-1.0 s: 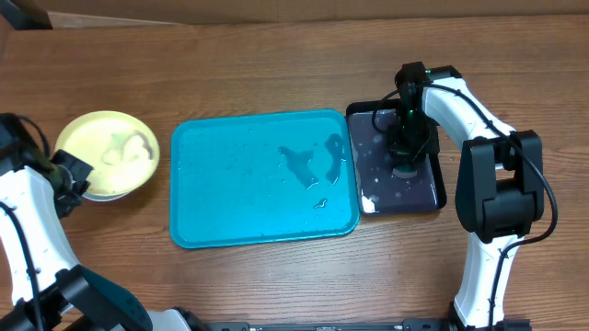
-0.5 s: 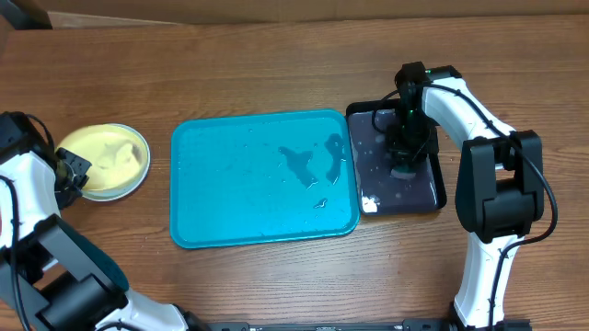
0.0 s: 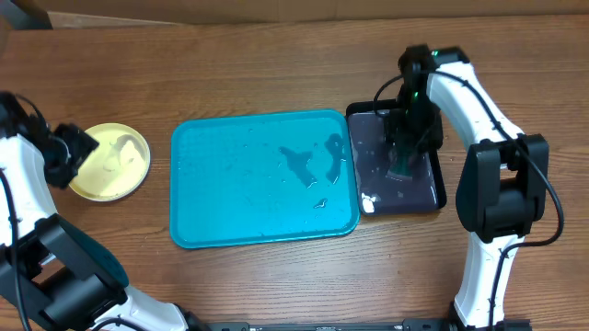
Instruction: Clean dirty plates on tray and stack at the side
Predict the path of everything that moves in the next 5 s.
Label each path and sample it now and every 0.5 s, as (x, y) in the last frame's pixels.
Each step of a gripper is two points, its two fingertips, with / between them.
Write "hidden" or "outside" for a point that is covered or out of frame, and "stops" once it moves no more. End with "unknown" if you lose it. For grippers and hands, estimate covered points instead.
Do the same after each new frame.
robot's left gripper: (79, 171)/(98, 146) (121, 141)/(155, 112) (128, 140)/(162, 112) (128, 140)/(163, 112) (128, 140)/(163, 112) (128, 140)/(163, 112) (128, 140)/(163, 112) (128, 140)/(163, 112) (128, 140)/(163, 112) (128, 140)/(163, 112) (126, 122)/(168, 98)
robot's right gripper: (390, 151)/(418, 153) (388, 84)/(433, 86) (388, 83)/(434, 85) (389, 81)/(434, 83) (465, 52)/(536, 55) (586, 151)/outside (449, 174)/(506, 166) (431, 184)/(481, 175) (423, 190)/(470, 183) stops

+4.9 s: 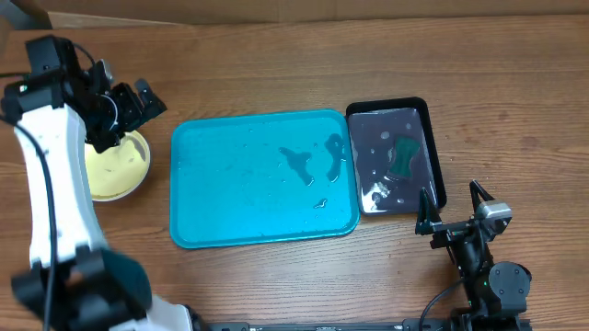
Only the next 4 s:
robot's left gripper: (127, 131)/(165, 105) (114, 142)/(176, 130) (90, 192)/(159, 193) (139, 180)/(192, 180) (164, 197)/(209, 191) stops

